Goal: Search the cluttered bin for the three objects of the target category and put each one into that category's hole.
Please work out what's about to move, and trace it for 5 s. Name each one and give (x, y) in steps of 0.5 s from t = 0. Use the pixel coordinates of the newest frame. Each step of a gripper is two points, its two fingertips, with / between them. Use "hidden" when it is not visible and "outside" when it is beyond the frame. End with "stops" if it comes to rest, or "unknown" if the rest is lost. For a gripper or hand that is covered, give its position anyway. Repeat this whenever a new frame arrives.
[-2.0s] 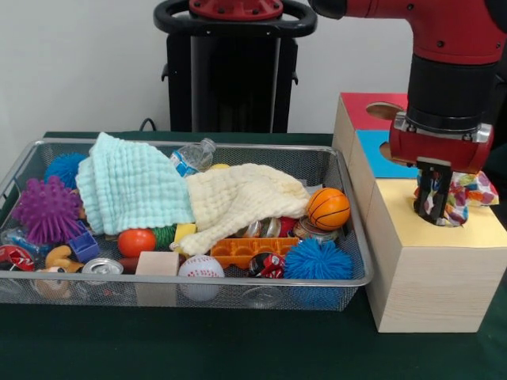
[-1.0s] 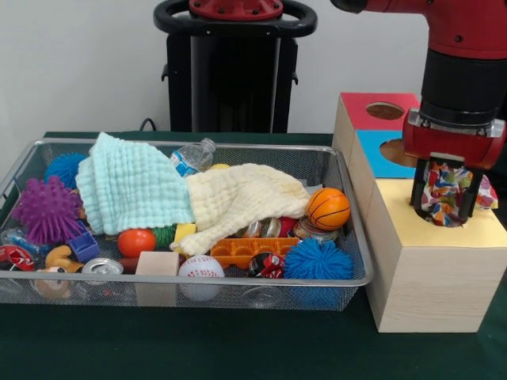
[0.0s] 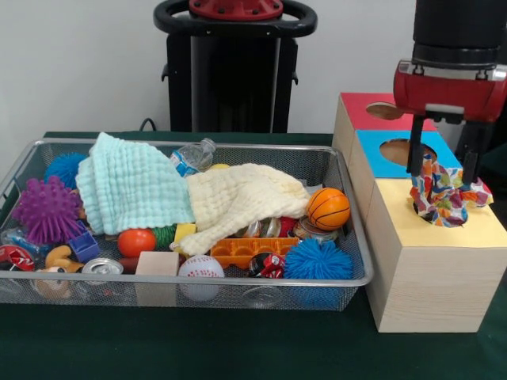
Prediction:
gripper: (456, 179)/(416, 173) (455, 166)/(431, 163) (445, 165)/(445, 165) (445, 165)/(445, 165) (446, 166)/(446, 166) (462, 165)/(462, 165) (466, 166)/(466, 166) (436, 172)/(436, 172) (422, 179)/(422, 179) (438, 189)/(438, 189) (430, 204)/(430, 204)

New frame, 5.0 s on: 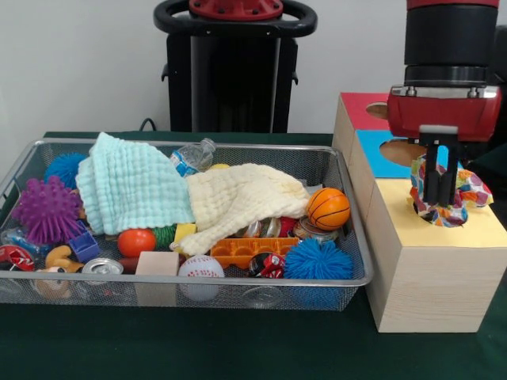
gripper: (430, 204)/(430, 204) (418, 209)/(418, 209) (433, 204)/(433, 204) (402, 174)/(402, 174) (405, 153)/(405, 153) (448, 160)/(448, 160) (469, 160)/(469, 160) (479, 171)/(479, 171) (468, 176)/(468, 176) (475, 171)/(475, 171) (491, 168)/(491, 168)

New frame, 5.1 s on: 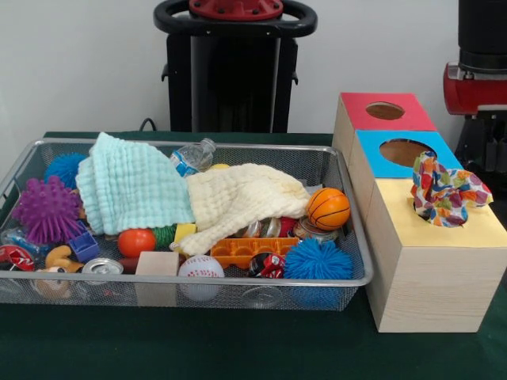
gripper: (490, 168)/(490, 168) (456, 172)/(456, 172) (418, 178)/(418, 178) (425, 185)/(425, 185) (435, 192)/(435, 192) (430, 204)/(430, 204) (427, 226)/(427, 226) (444, 218)/(444, 218) (450, 171)/(450, 171) (460, 176)/(460, 176) (460, 204)/(460, 204)

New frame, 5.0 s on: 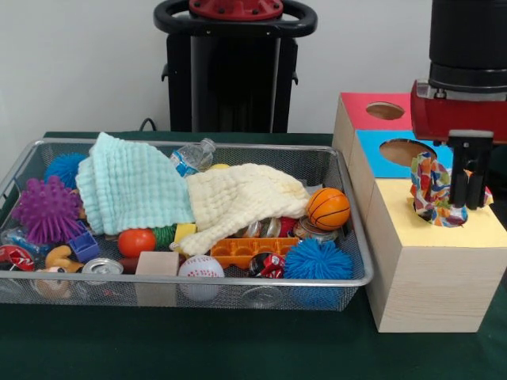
gripper: (460, 204)/(460, 204) (440, 212)/(440, 212) (412, 178)/(412, 178) (410, 155)/(410, 155) (411, 155)/(411, 155) (418, 177)/(418, 177) (449, 189)/(449, 189) (464, 163)/(464, 163) (460, 127)/(460, 127) (434, 121)/(434, 121) (426, 130)/(426, 130)

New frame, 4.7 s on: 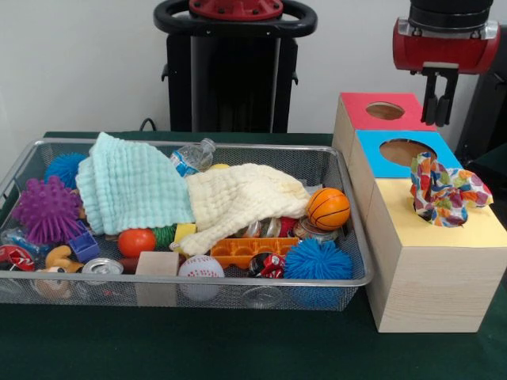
gripper: (427, 126)/(427, 126) (427, 133)/(427, 133) (431, 134)/(431, 134) (422, 143)/(422, 143) (420, 151)/(420, 151) (449, 158)/(449, 158) (469, 171)/(469, 171) (446, 180)/(446, 180) (433, 184)/(433, 184) stops

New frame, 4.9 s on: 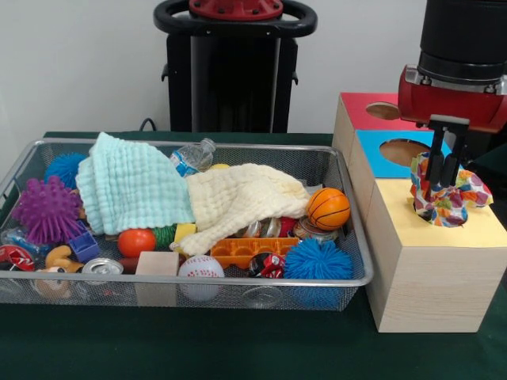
gripper: (433, 182)/(433, 182) (424, 183)/(424, 183) (424, 182)/(424, 182) (435, 172)/(435, 172) (440, 169)/(440, 169) (429, 169)/(429, 169) (432, 189)/(432, 189) (470, 212)/(470, 212) (449, 222)/(449, 222) (433, 199)/(433, 199) (454, 161)/(454, 161)

